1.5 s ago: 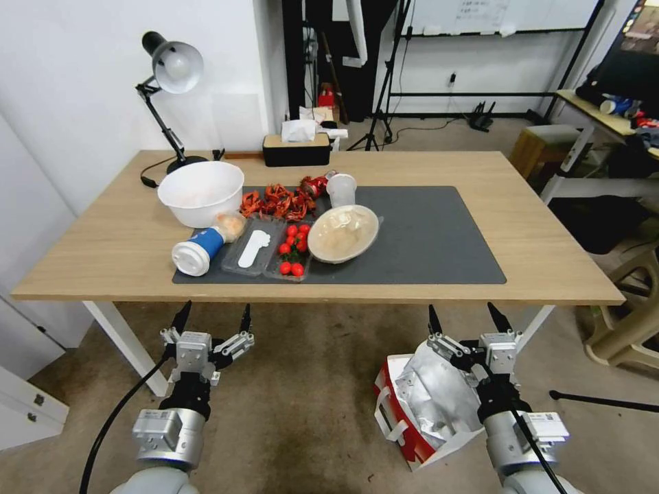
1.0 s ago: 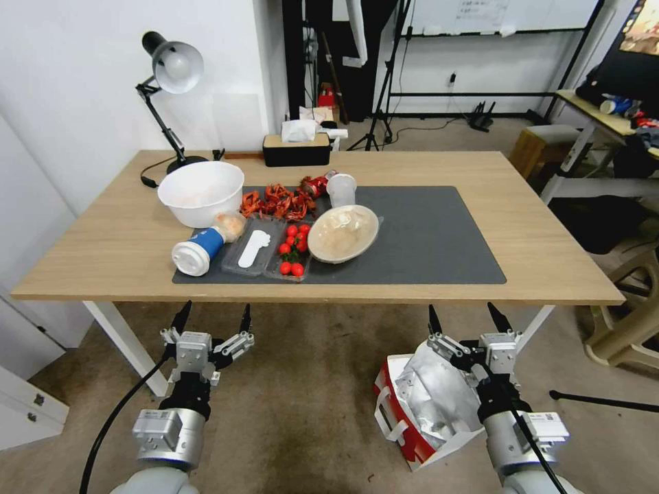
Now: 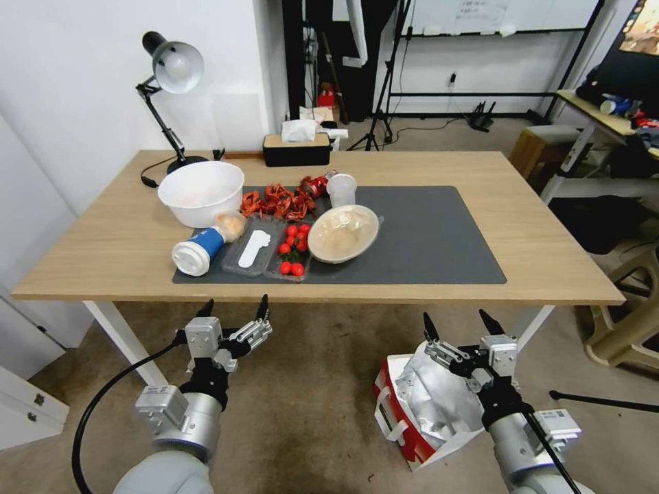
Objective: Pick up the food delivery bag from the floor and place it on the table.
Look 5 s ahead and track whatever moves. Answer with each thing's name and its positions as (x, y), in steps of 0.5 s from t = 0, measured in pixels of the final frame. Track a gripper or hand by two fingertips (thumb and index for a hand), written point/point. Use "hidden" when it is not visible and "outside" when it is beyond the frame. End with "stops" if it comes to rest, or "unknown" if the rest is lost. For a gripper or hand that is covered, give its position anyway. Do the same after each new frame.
red and white delivery bag: (428, 403) (429, 403) (429, 403) (431, 400) (433, 398) (435, 396) (437, 394) (439, 391) (441, 388) (444, 386) (446, 383)
robot's left gripper: (215, 300)/(267, 295) (212, 305)/(263, 298) (209, 309)/(259, 301) stops

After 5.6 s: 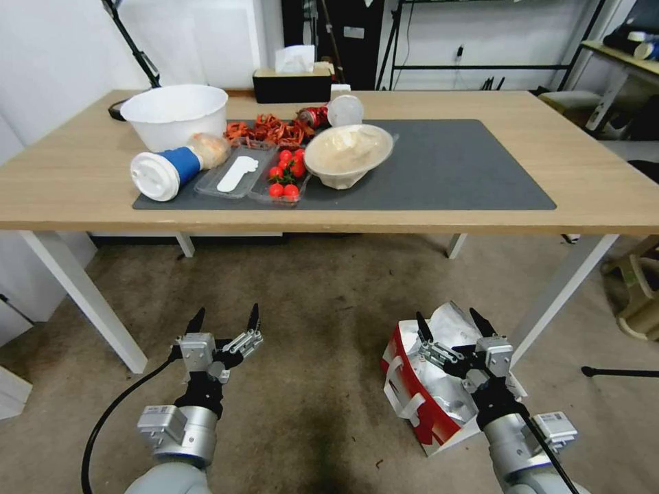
red and white delivery bag: (450, 380) (453, 377) (455, 374) (458, 371) (460, 369) (462, 366) (465, 362) stops

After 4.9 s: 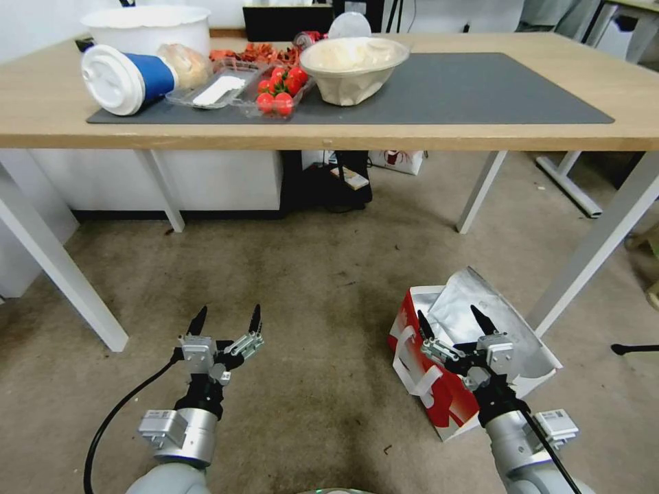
red and white delivery bag: (467, 358) (467, 358) (467, 358) (467, 358) (465, 358) (465, 359) (466, 359) (446, 350) (420, 363) (394, 363) (402, 391)
robot's left gripper: (209, 307)/(259, 305) (210, 307)/(261, 306) (209, 309)/(260, 307) (210, 313)/(261, 310) (208, 313)/(258, 310) (205, 310)/(256, 307) (202, 309)/(254, 305) (201, 307)/(252, 303) (196, 305)/(248, 300) (190, 305)/(242, 299) (187, 304)/(239, 297)
robot's right gripper: (471, 307)/(420, 312) (513, 287)/(463, 300) (535, 290)/(497, 308) (543, 320)/(506, 336) (538, 334)/(504, 349) (532, 339)/(511, 347) (523, 343)/(522, 343) (502, 317)/(502, 317) (462, 290)/(462, 290) (431, 277)/(431, 277) (419, 286)/(418, 286)

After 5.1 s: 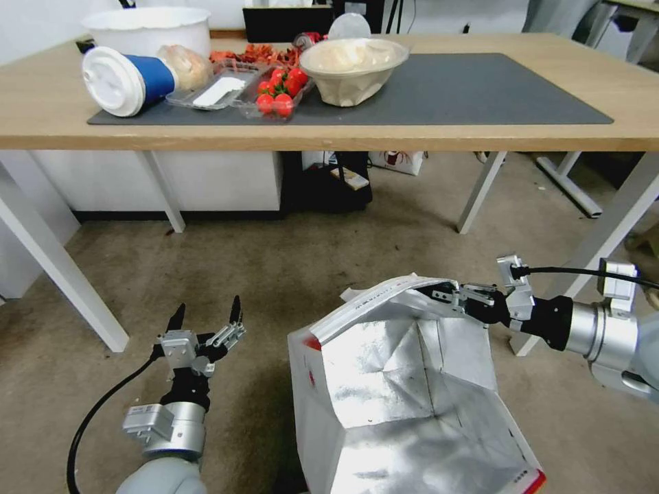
red and white delivery bag: (405, 396) (387, 401) (389, 407) stops
robot's right gripper: (417, 287)/(417, 287) (413, 291)/(412, 291) (409, 297)/(409, 297) (407, 302)/(407, 302) stops

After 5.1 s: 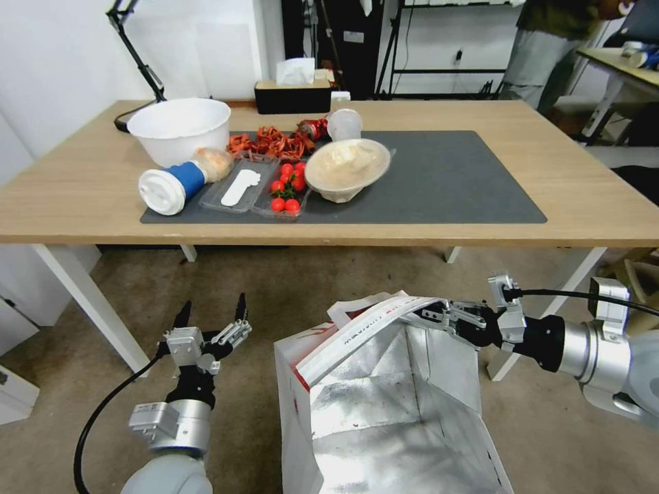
human hand on the left: (628, 5)/(627, 12) (630, 4)/(628, 11) outside outside outside outside outside (598, 67)/(593, 76) (593, 86)/(588, 96) (586, 86)/(580, 97) (583, 86)/(577, 97)

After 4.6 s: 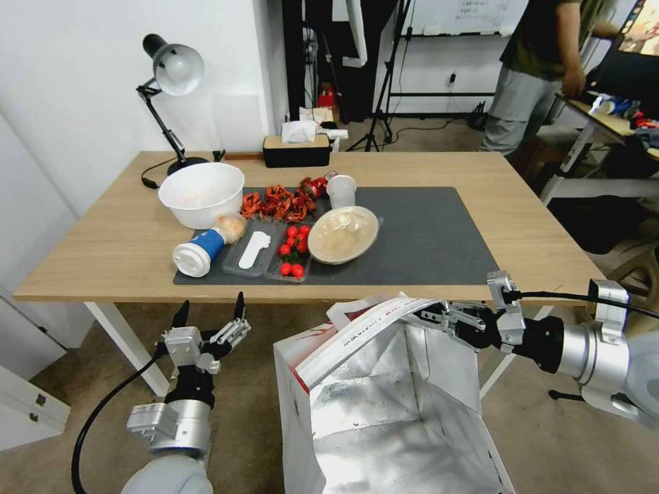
red and white delivery bag: (386, 410) (390, 402) (391, 390) (394, 366) (445, 193) (490, 175) (483, 184) (476, 194) (472, 197) stops
human hand on the left: (585, 86)/(579, 97) (583, 86)/(577, 97) (580, 87)/(574, 97) (578, 89)/(571, 99) (582, 80)/(577, 90) outside outside (570, 79)/(565, 87) (571, 78)/(566, 87) (573, 75)/(567, 85) (574, 73)/(568, 84)
human hand on the right: (617, 32)/(616, 39) (606, 41)/(608, 47) (600, 46)/(604, 51) (600, 46)/(604, 51) (600, 46)/(604, 51) (601, 45)/(605, 50) (599, 47)/(604, 53) (597, 50)/(602, 55) stops
robot's right gripper: (404, 306)/(404, 306) (406, 303)/(406, 303) (409, 281)/(409, 281) (409, 244)/(409, 244) (514, 82)/(514, 82) (570, 96)/(570, 96) (565, 134)/(565, 134) (554, 169)/(554, 169) (559, 169)/(559, 169) (553, 164)/(553, 164) (546, 165)/(546, 165)

